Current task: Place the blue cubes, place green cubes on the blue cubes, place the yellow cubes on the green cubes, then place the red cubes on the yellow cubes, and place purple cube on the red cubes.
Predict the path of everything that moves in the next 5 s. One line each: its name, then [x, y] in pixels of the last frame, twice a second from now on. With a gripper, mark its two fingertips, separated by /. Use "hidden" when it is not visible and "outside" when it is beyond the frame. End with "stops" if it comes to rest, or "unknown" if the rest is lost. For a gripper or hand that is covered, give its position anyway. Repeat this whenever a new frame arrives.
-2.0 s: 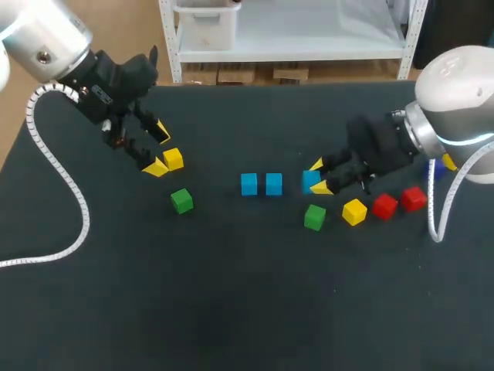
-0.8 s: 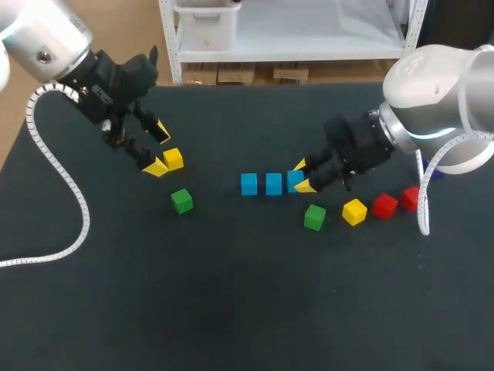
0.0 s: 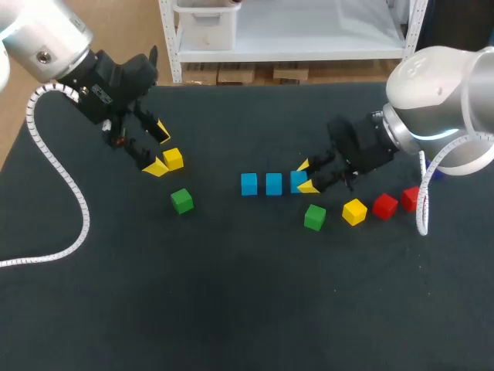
robot's right gripper: [300, 188]/[298, 177] [301, 189]/[299, 178] [299, 189]/[297, 178] [300, 189]/[298, 178] [299, 189]/[297, 178] [298, 189]/[297, 177] [299, 190]/[297, 177] [299, 191]/[297, 179] [302, 195]/[298, 170] [331, 179]/[327, 146] [383, 167]/[378, 134]

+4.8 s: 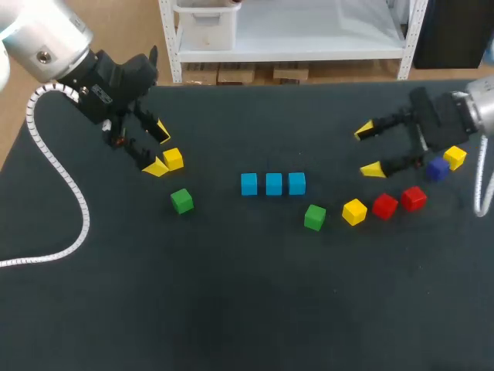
robot's left gripper: [165, 141]/[163, 171] [165, 141]/[163, 171] [165, 141]/[163, 171] [164, 143]/[157, 175] [161, 144]/[134, 180] [197, 138]/[165, 170] [204, 153]/[169, 178] [200, 172]/[164, 195] [192, 185]/[164, 203] [191, 188]/[165, 205] [188, 193]/[176, 200]
robot's right gripper: [362, 170]/[358, 138] [407, 162]/[400, 129] [416, 157]/[405, 124] stops

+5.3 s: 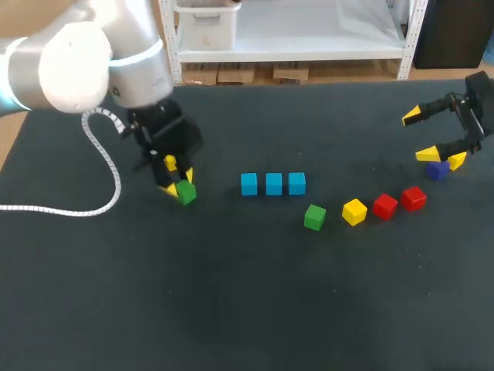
green cube: [185, 192] [203, 172] [221, 151] [245, 155] [262, 166] [260, 174] stops
robot's left gripper: [187, 184]/[176, 193] [190, 150]/[186, 160] [213, 147]/[216, 157] [239, 148]/[242, 159] [254, 161]/[257, 172] [251, 166]/[253, 177] [255, 166]/[257, 176] stops

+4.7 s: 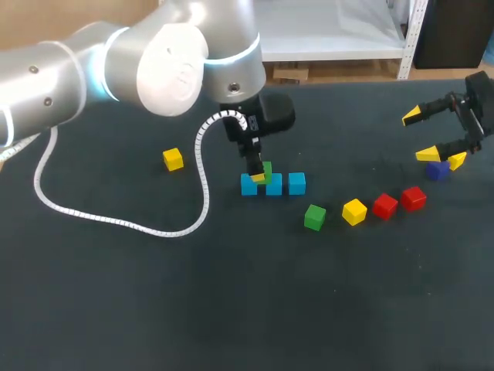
robot's left gripper: [256, 166]/[258, 177] [256, 167]/[258, 177] [256, 166]/[257, 177] [254, 165]/[256, 178] [254, 165]/[256, 177] [248, 146]/[254, 175] [206, 130]/[205, 157] [155, 134]/[147, 160] [145, 136]/[133, 164] stops
robot's right gripper: [416, 155]/[404, 123] [416, 155]/[404, 123] [416, 155]/[404, 123] [416, 155]/[404, 123] [416, 155]/[404, 123] [416, 155]/[404, 123] [416, 155]/[404, 123] [416, 155]/[404, 123] [416, 155]/[404, 123] [411, 159]/[387, 124] [388, 193]/[349, 161]

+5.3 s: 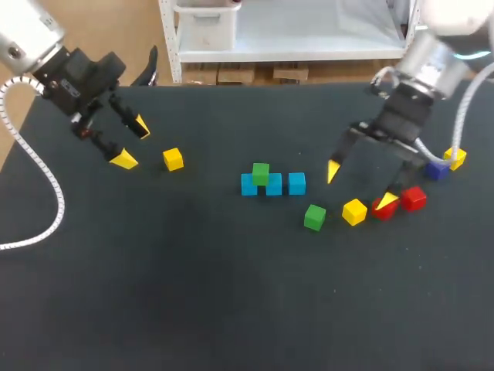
green cube: [315, 218] [315, 218] [315, 218] [315, 218] [315, 218] [313, 213] [320, 191] [322, 182] [323, 179] [317, 175] [301, 173]
robot's right gripper: [373, 207]/[330, 182] [348, 213]/[303, 192] [343, 220]/[300, 198] [338, 225]/[295, 205] [327, 219]/[304, 210] [320, 212]/[306, 205] [327, 192]/[317, 182] [326, 182]/[321, 170] [330, 183]/[325, 171] [320, 177]/[316, 165] [304, 176]/[302, 164]

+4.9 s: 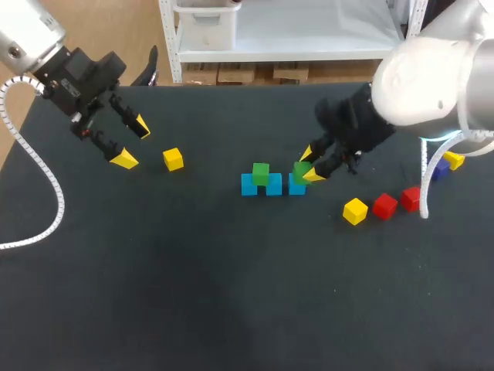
green cube: [303, 173] [296, 172] [288, 172] [288, 172] [289, 174] [288, 172] stops
robot's right gripper: [307, 177]/[304, 164] [299, 176]/[298, 163] [291, 177]/[290, 164] [291, 176]/[291, 164] [293, 178]/[293, 166] [291, 176]/[291, 164] stops

